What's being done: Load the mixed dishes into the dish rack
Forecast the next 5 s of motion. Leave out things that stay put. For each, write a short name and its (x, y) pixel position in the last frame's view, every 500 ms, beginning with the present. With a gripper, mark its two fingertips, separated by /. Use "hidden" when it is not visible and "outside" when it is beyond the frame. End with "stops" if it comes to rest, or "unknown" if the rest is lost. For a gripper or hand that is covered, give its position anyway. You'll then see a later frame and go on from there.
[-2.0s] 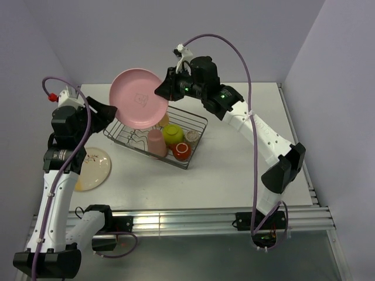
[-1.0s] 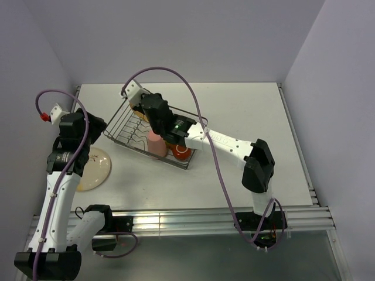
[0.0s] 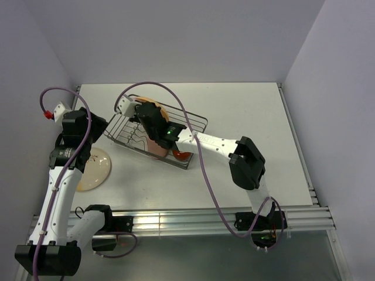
robot's left gripper: (94, 131)/(103, 119) (95, 130)/(105, 119) (96, 130)/(106, 119) (97, 130)/(106, 119) (97, 130)/(106, 119) (99, 130)/(108, 120) (100, 131)/(109, 120) (103, 135)/(113, 124) (104, 144)/(113, 133) (95, 158)/(102, 149) (90, 154)/(96, 145)
robot's right gripper: (146, 104)/(147, 102) (144, 105)/(146, 103) (147, 110)/(148, 108) (150, 111)/(151, 109) (151, 109)/(153, 107) (151, 111)/(159, 101) (151, 110)/(161, 98) (150, 111)/(162, 97) (149, 110)/(162, 94) (163, 118)/(178, 103) (166, 127)/(182, 113)

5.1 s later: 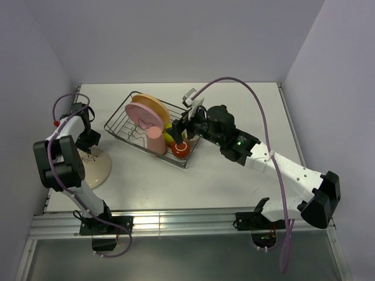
cream and yellow plate with leaf pattern: (90, 169) (88, 170) (83, 173) (78, 177) (79, 175) (84, 173) (89, 174) (92, 175) (95, 175) (98, 176) (107, 166)
robot's left gripper: (89, 154)/(95, 146) (90, 154)/(94, 149) (90, 151)/(90, 151) (90, 154)/(90, 154) (91, 153)/(91, 153) (93, 151)/(93, 151) (95, 152)/(95, 152) (97, 153)/(97, 153) (99, 154)/(99, 154) (63, 130)/(73, 117) (46, 137)/(55, 121)
robot's right gripper: (166, 129)/(181, 114) (169, 131)/(185, 116) (170, 133)/(185, 117) (144, 149)/(158, 135) (125, 157)/(138, 146) (105, 164)/(118, 154) (104, 171)/(116, 160) (99, 176)/(106, 169) (104, 174)/(105, 172) (111, 175)/(113, 173) (120, 164)/(121, 161)

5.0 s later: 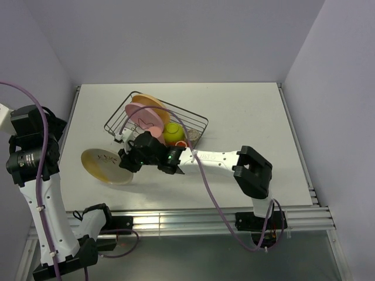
cream and yellow plate with leaf pattern: (107, 167) (114, 138) (130, 108) (132, 103) (127, 109) (128, 111) (129, 112) (130, 114) (135, 118) stops
robot's left gripper: (46, 137)/(55, 121) (44, 140)/(52, 124) (55, 139)/(63, 125) (59, 138)/(66, 125) (62, 140)/(69, 127) (64, 140)/(71, 128) (64, 141)/(71, 128) (65, 141)/(72, 129) (66, 141)/(73, 130) (68, 143)/(75, 131) (69, 143)/(75, 131)
robot's right gripper: (119, 165)/(121, 163) (126, 137)/(127, 134) (148, 102)/(150, 100) (143, 104)/(145, 102) (136, 110)/(138, 108) (136, 112)/(138, 109) (137, 112)/(138, 110) (139, 115)/(140, 112) (144, 120)/(145, 118) stops

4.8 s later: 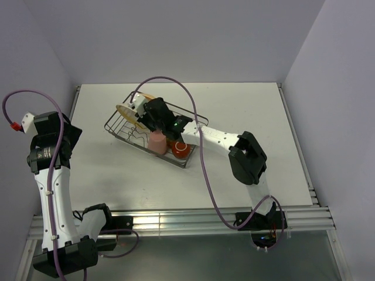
robot's left gripper: (68, 143)/(75, 131) (69, 143)/(75, 131) (69, 143)/(76, 132) (71, 144)/(77, 133) (81, 142)/(88, 131) (102, 137)/(110, 127) (132, 136)/(136, 132) (146, 160)/(141, 166) (138, 175)/(128, 189) (142, 161)/(137, 165) (144, 161)/(142, 161)
robot's right gripper: (145, 120)/(147, 117) (145, 118)/(147, 116) (141, 115)/(146, 110) (137, 117)/(145, 108) (135, 110)/(151, 96) (160, 115)/(179, 104) (179, 160)/(192, 149) (193, 181)/(197, 167) (218, 167)/(218, 156) (211, 165)/(221, 167) (212, 165)/(222, 167)

